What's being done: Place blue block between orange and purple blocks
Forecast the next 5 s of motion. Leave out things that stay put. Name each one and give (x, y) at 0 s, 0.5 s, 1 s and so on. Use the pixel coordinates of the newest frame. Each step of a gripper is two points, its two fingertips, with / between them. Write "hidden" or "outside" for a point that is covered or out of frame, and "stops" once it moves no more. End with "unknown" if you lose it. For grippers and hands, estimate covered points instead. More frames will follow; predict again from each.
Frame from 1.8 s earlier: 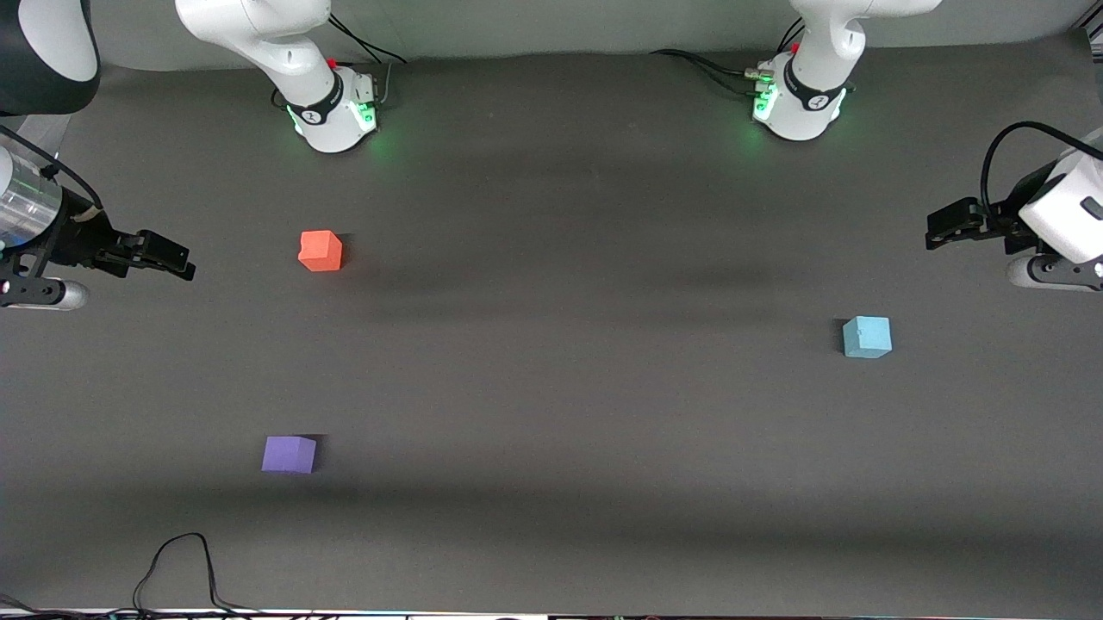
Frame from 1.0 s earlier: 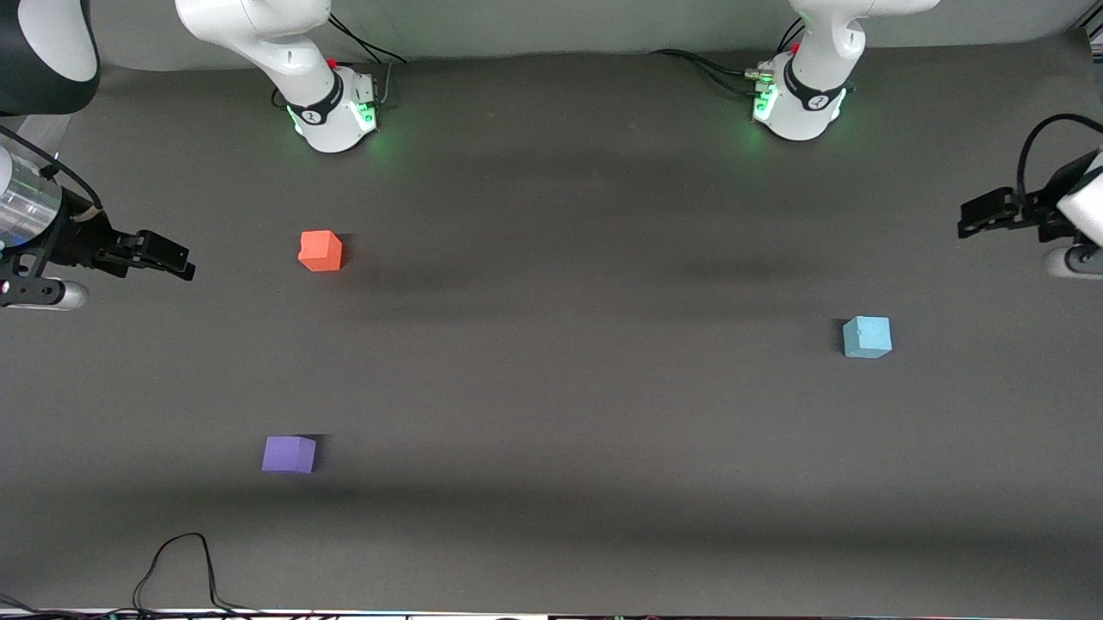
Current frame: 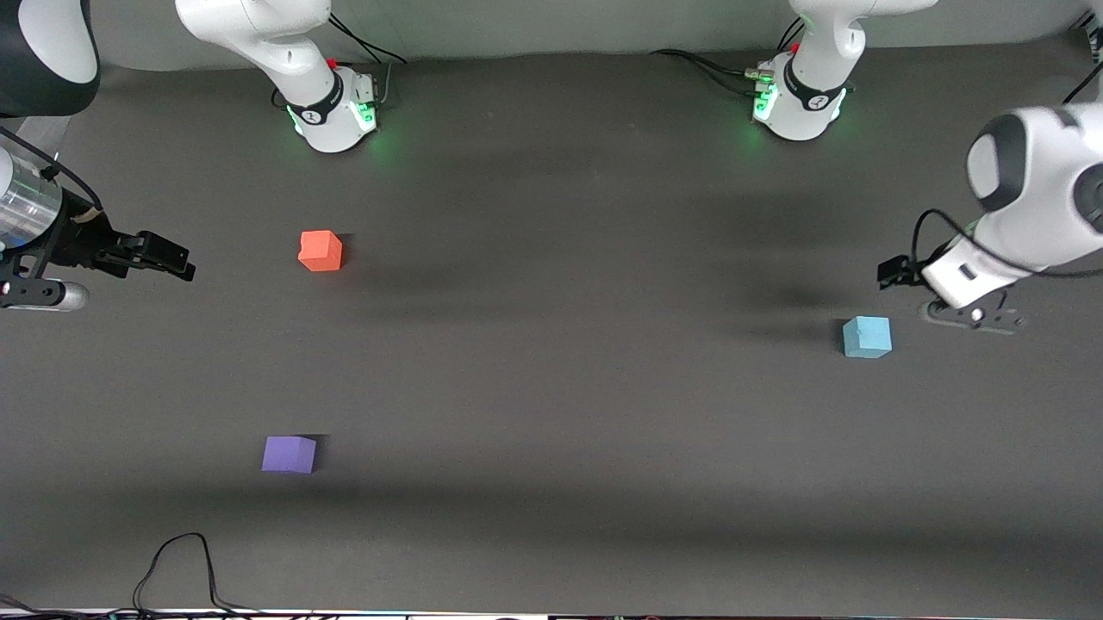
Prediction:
light blue block: (867, 338) (866, 338) (866, 339) (872, 339) (900, 338) (780, 298) (596, 284) (561, 293) (560, 294) (560, 294) hidden
robot's left gripper: (884, 286)/(940, 294) (846, 318)/(894, 327) (840, 326)/(886, 335) (852, 335)/(880, 340) (888, 329)/(920, 334) (785, 290)/(818, 290) (563, 280)/(591, 279) (542, 291)/(573, 290) (542, 296)/(590, 294) (736, 318)/(796, 314) (914, 310)/(982, 311)
robot's right gripper: (129, 272)/(190, 275) (129, 272)/(190, 275) (129, 272)/(190, 275) (129, 272)/(190, 275) (129, 272)/(189, 275) (128, 272)/(189, 275) (128, 272)/(189, 275) (130, 272)/(191, 275) (212, 277)/(272, 274) (379, 293)/(435, 288) (527, 285)/(575, 284)

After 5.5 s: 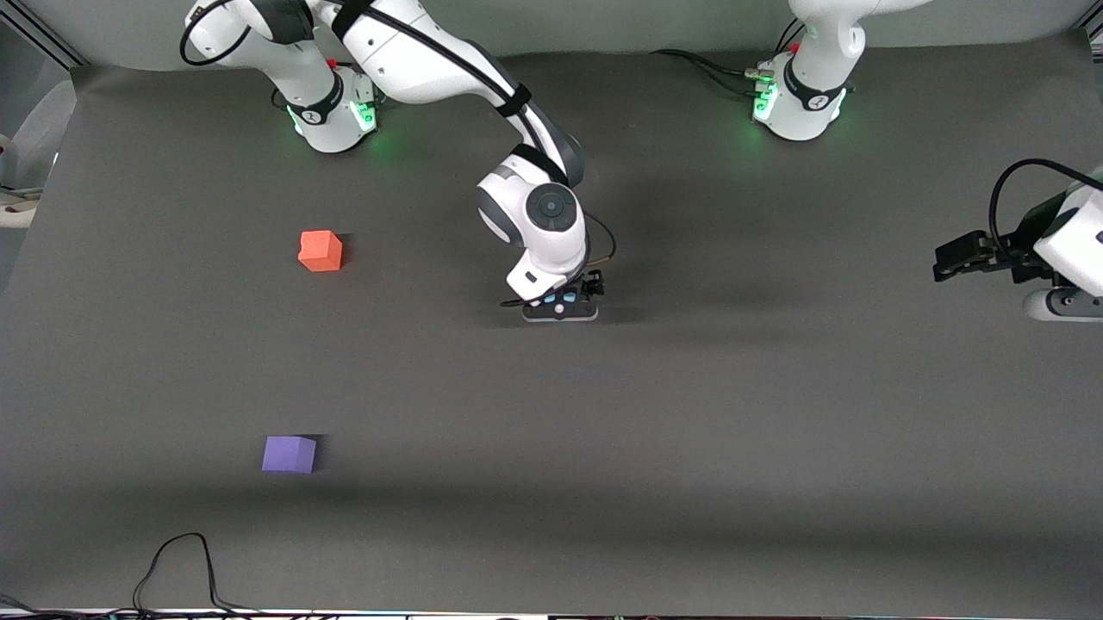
light blue block: hidden hidden hidden (334, 339) (290, 339) (302, 344) stops
robot's left gripper: (940, 274)/(1013, 275) (944, 240)/(1017, 240) (948, 239)/(1022, 238) (946, 236)/(1020, 236) (944, 237)/(1018, 236) (944, 237)/(1017, 237) (937, 251)/(1010, 255) stops
robot's right gripper: (540, 299)/(584, 298) (541, 298)/(572, 297) (528, 308)/(554, 309) (379, 332)/(409, 334) (273, 341)/(301, 339) (288, 346)/(313, 343) (292, 348)/(316, 345) (295, 350)/(325, 346) (286, 357)/(328, 351) (268, 367)/(312, 359) (266, 353)/(318, 347)

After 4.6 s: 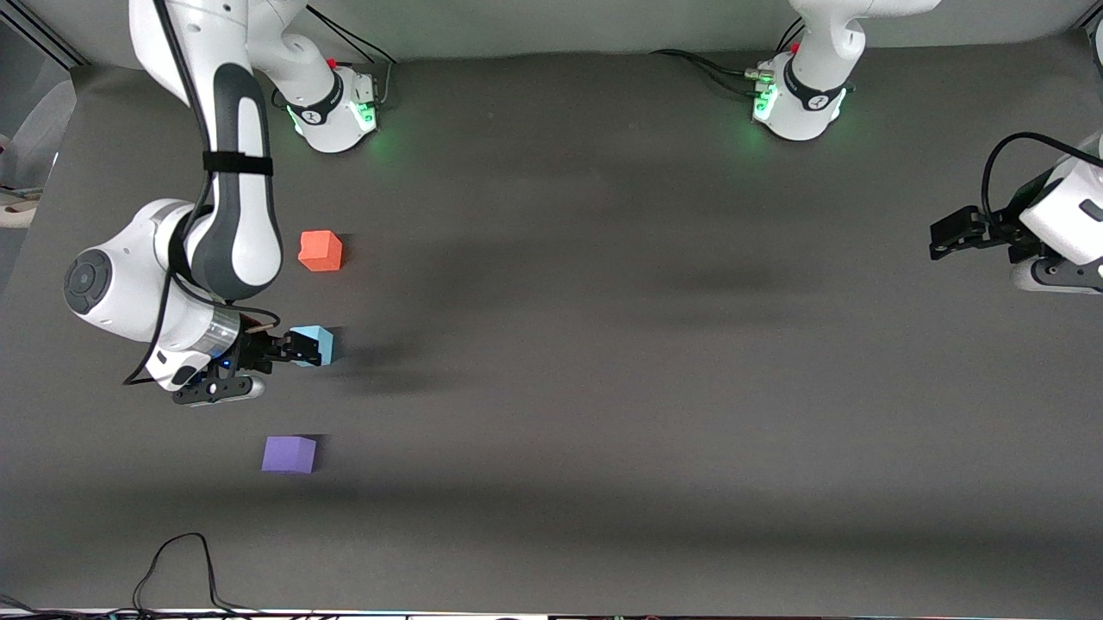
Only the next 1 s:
robot's right gripper: (270, 367)/(316, 360) (252, 352)/(305, 346) (190, 337)/(244, 329)

